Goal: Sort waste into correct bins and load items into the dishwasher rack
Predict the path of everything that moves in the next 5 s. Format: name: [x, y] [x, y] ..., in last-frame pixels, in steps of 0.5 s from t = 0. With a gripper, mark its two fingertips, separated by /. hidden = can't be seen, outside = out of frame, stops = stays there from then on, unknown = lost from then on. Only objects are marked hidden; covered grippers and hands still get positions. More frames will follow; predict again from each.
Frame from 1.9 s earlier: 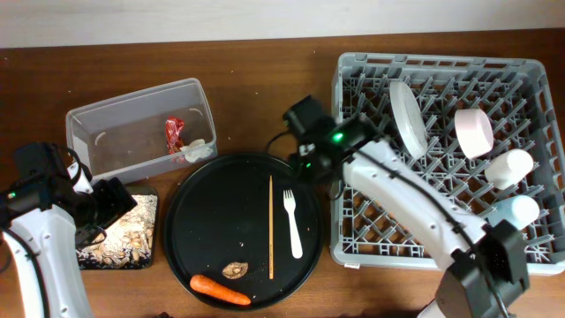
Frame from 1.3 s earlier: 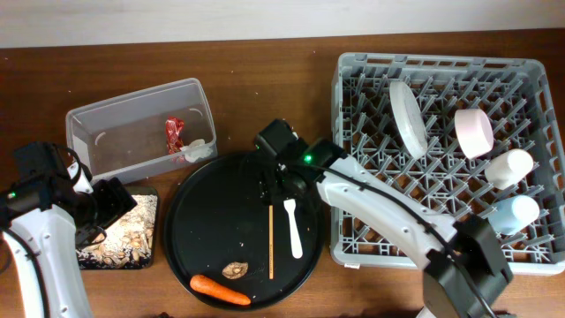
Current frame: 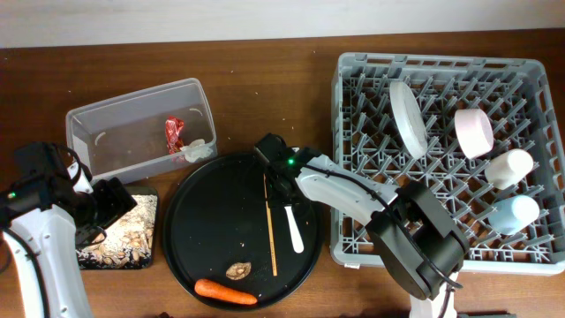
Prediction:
white plastic fork: [292, 219] [294, 218] [298, 223] [340, 192] [345, 199] stops
wooden chopstick: [269, 224] [269, 224] [270, 228] [270, 228] [270, 228] [270, 228] [271, 228] [274, 228] [278, 227] [317, 195] [352, 181]
robot's right gripper: [276, 198]/[299, 196] [285, 197]/[297, 196] [291, 201]/[301, 200] [335, 162]/[346, 163] [347, 166]/[360, 167] [325, 154]/[352, 154] [260, 214]/[286, 210] [271, 223]/[281, 221] [276, 222]/[276, 221] [308, 178]/[309, 178] [363, 177]/[363, 177]

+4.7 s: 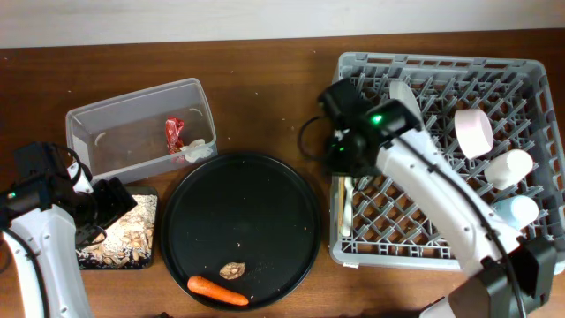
wooden chopstick: [342, 175] [358, 185] [352, 186] stops
robot's left gripper: [103, 228]/[134, 203] [103, 228]/[134, 203] [103, 228]/[134, 203] [116, 222]/[148, 199] [197, 252]/[234, 229] [230, 275]/[262, 243] [225, 288]/[244, 247] [226, 282]/[238, 254] [228, 274]/[235, 258] [226, 268]/[231, 257] [170, 219]/[175, 210]
robot's right gripper: [344, 168]/[345, 168] [359, 175]/[360, 176] [351, 176]/[369, 177] [353, 171]/[393, 171] [360, 175]/[401, 177] [356, 181]/[396, 182] stops

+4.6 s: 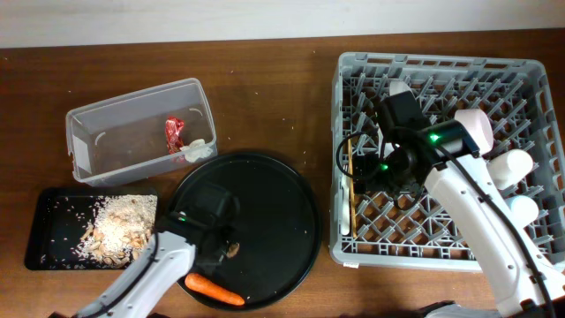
brown food scrap: [228, 253] hidden hidden hidden hidden hidden [91, 240] stops
orange carrot: [214, 290] [214, 290] [214, 290] [214, 290] [214, 290] [219, 281] [224, 271] [229, 265] [219, 249] [189, 242] [140, 248]
round black tray: [241, 231] [241, 231] [241, 231] [241, 231] [241, 231] [242, 230] [244, 229] [251, 217] [252, 212] stops
robot's left gripper: [219, 256]/[224, 246] [140, 219]/[145, 209] [77, 246]/[79, 236] [84, 258]/[89, 232] [132, 234]/[147, 207] [207, 289]/[228, 266] [209, 285]/[228, 261] [219, 267]/[227, 256] [217, 260]/[224, 250] [164, 216]/[172, 205] [78, 250]/[81, 236]

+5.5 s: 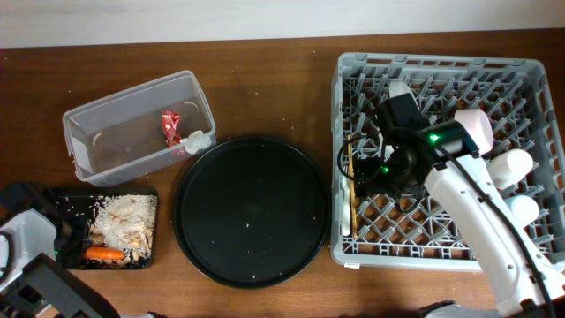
robot's left gripper: [80, 263]/[83, 248] [81, 270]/[87, 241] [147, 193]/[174, 174] [172, 164]/[219, 161] [137, 176]/[190, 170] [127, 217]/[182, 211] stops
robot's right gripper: [360, 188]/[399, 188] [360, 188]/[399, 188] [344, 184]/[384, 185] [388, 162]/[428, 171] [405, 172]/[450, 179] [427, 207]/[482, 208] [427, 208]/[482, 209] [422, 214]/[477, 211] [408, 190]/[459, 183] [395, 193]/[440, 188] [395, 194]/[442, 188]

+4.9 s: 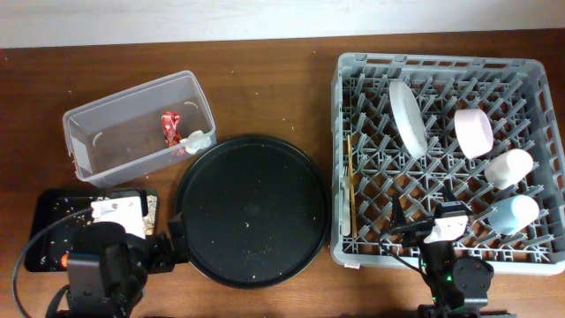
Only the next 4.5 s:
robot's left gripper: [127, 221]/[182, 215] [127, 221]/[182, 215] [127, 221]/[182, 215] [135, 212]/[184, 204] [140, 203]/[188, 200] stops

